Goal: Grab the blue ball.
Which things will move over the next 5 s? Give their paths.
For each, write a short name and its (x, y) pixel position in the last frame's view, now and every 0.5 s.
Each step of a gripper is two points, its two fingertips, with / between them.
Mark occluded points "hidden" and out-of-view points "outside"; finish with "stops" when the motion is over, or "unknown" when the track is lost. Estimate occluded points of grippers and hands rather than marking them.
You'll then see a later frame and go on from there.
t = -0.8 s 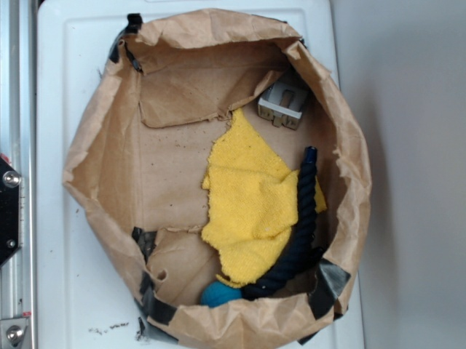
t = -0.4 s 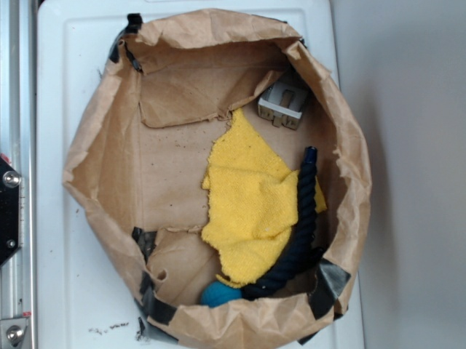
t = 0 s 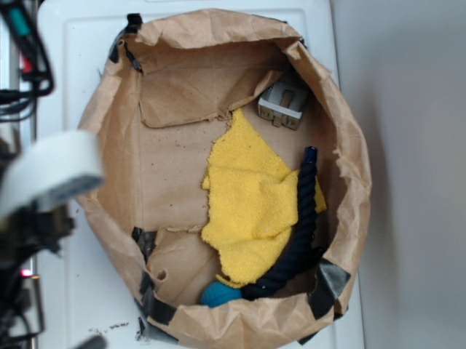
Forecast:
blue ball: (222, 300) (222, 300) (222, 300) (222, 300) (222, 300) (223, 302) (223, 304) hidden hidden hidden (194, 310)
black robot gripper: outside outside (181, 163)/(201, 234) (193, 190)/(221, 263) (195, 207)/(226, 280) (185, 226)/(215, 294) (168, 258)/(198, 317) (182, 269)/(207, 323) (203, 270)/(224, 321) (205, 281)/(223, 320) (192, 288)/(211, 322)

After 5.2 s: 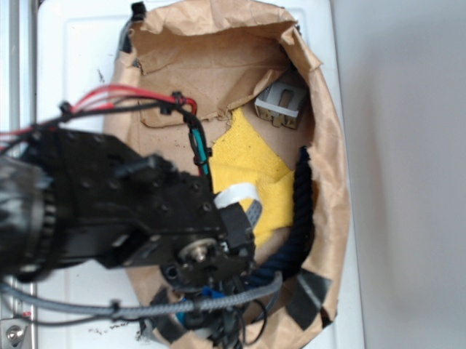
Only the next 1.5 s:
blue ball: (194, 310) (189, 288) (212, 266) (218, 185)
yellow cloth: (242, 197) (235, 200) (228, 203) (223, 205)
dark blue rope: (293, 236) (280, 234) (273, 236) (269, 239)
black robot gripper: (185, 291)/(205, 323) (178, 267)/(206, 301) (202, 245)/(228, 280) (211, 165)/(235, 200)

